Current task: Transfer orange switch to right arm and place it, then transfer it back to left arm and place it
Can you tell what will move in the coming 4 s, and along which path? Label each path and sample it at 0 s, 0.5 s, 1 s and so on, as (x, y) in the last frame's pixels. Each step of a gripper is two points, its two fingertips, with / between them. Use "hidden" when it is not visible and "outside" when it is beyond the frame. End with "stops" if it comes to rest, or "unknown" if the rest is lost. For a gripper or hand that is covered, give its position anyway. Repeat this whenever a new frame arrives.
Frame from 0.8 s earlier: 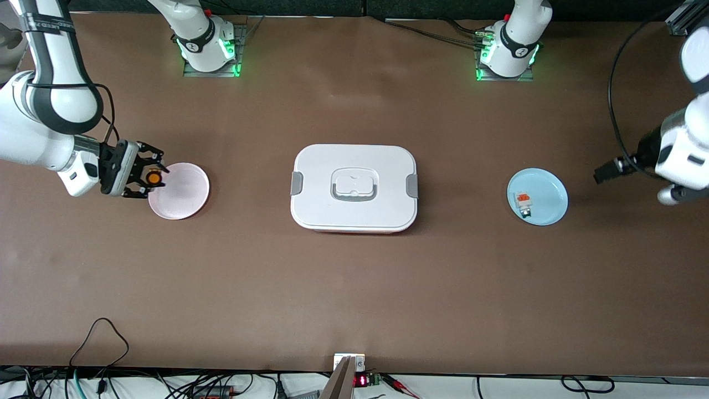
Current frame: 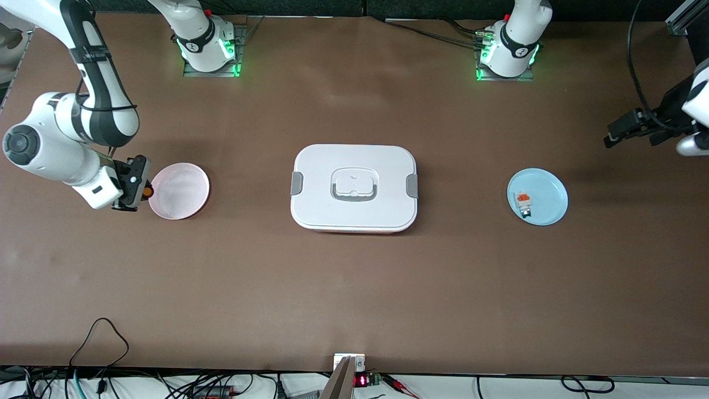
orange and black switch: (145, 192) hidden hidden hidden (178, 186) stops
robot's left gripper: (607, 144)/(649, 142) (615, 140)/(658, 138) (619, 142)/(663, 140) (625, 141)/(670, 138) (622, 138)/(667, 136) (626, 133)/(673, 131) (620, 137)/(667, 135) (629, 147)/(677, 144) (629, 147)/(677, 144)
robot's right gripper: (147, 201)/(151, 189) (173, 204)/(174, 192) (184, 197)/(185, 186) (175, 197)/(175, 186) (172, 202)/(175, 178) (169, 201)/(175, 172) (130, 198)/(147, 166) (107, 194)/(143, 174) (81, 179)/(118, 182)

